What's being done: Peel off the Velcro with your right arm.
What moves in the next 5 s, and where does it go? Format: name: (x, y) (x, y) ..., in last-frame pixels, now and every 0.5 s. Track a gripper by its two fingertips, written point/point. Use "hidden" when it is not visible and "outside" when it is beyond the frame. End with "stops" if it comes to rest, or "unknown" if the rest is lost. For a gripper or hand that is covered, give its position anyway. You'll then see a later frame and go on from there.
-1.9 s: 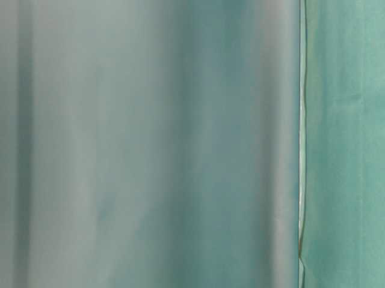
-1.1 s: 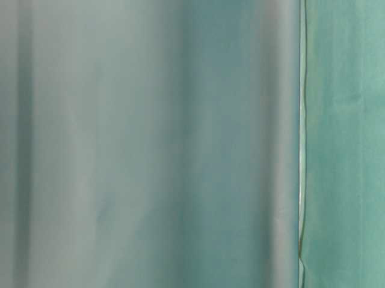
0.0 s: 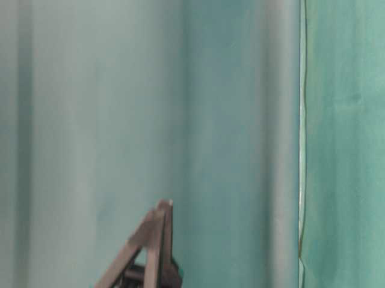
black Velcro strap bundle: hidden hidden hidden hidden hidden hidden hidden hidden hidden (334, 116) (289, 123)
left gripper: (170, 202)/(162, 202) (199, 151)/(190, 148) (259, 147)/(251, 141) (325, 147)/(318, 139) (373, 150)/(367, 141) (380, 150)/(377, 141) (384, 151)/(384, 142) (384, 151)/(384, 143) (384, 148)/(384, 143) (362, 143)/(359, 137) (304, 145)/(299, 138)

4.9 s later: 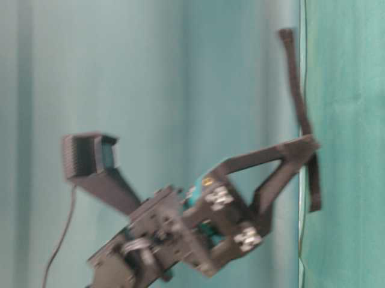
black Velcro strap bundle: (303, 120) (238, 132) (215, 142) (214, 146) stops
left gripper: (319, 144)/(313, 137) (254, 148)/(248, 143) (225, 148)/(230, 151) (222, 151)/(228, 154) stops
right gripper: outside outside (145, 9)/(184, 0) (147, 37)/(188, 17) (158, 58)/(201, 39) (166, 72)/(210, 55) (170, 76)/(214, 58) (174, 78)/(220, 59) (174, 79)/(213, 63) (175, 79)/(205, 66) (177, 79)/(199, 69)

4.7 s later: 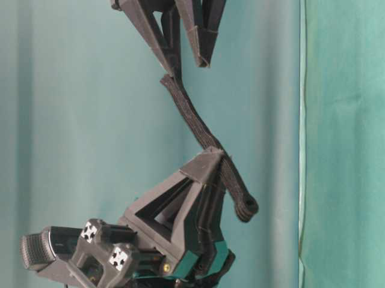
black Velcro strap bundle: (212, 146) (212, 147) (212, 147) (214, 148) (215, 149) (215, 150) (218, 151) (220, 152) (225, 152) (231, 152) (233, 153)
left gripper: (221, 151)/(227, 155) (221, 151)/(228, 155) (222, 151)/(228, 155) (223, 152)/(230, 155) (223, 152)/(230, 156) (224, 152)/(231, 156) (225, 153)/(231, 157) (225, 153)/(232, 157) (227, 154)/(234, 158) (230, 156)/(237, 160) (232, 157)/(238, 161)
right gripper: (177, 79)/(205, 66) (176, 79)/(195, 71) (176, 79)/(185, 76) (185, 84)/(192, 82) (195, 96)/(203, 95) (207, 114)/(214, 113) (232, 133)/(240, 130) (257, 151)/(265, 148) (287, 163)/(295, 159) (311, 173)/(320, 169) (317, 193)/(325, 189)

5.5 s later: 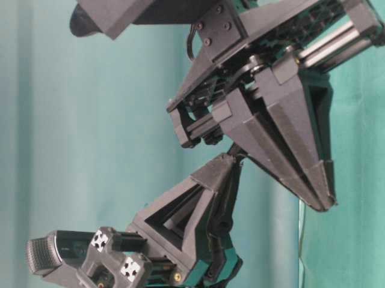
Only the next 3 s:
black Velcro strap bundle: (236, 154) (239, 154) (232, 153) (225, 160) (220, 183) (218, 208) (224, 220)
left gripper: (234, 158)/(241, 162) (236, 158)/(243, 163) (229, 158)/(235, 162) (223, 169)/(230, 173) (219, 196)/(226, 200) (217, 223)/(224, 226) (223, 238)/(230, 240)
right gripper: (322, 211)/(330, 206) (328, 214)/(337, 210) (325, 173)/(336, 167) (321, 123)/(362, 95) (301, 82)/(339, 56) (276, 61)/(306, 40) (250, 58)/(271, 44)

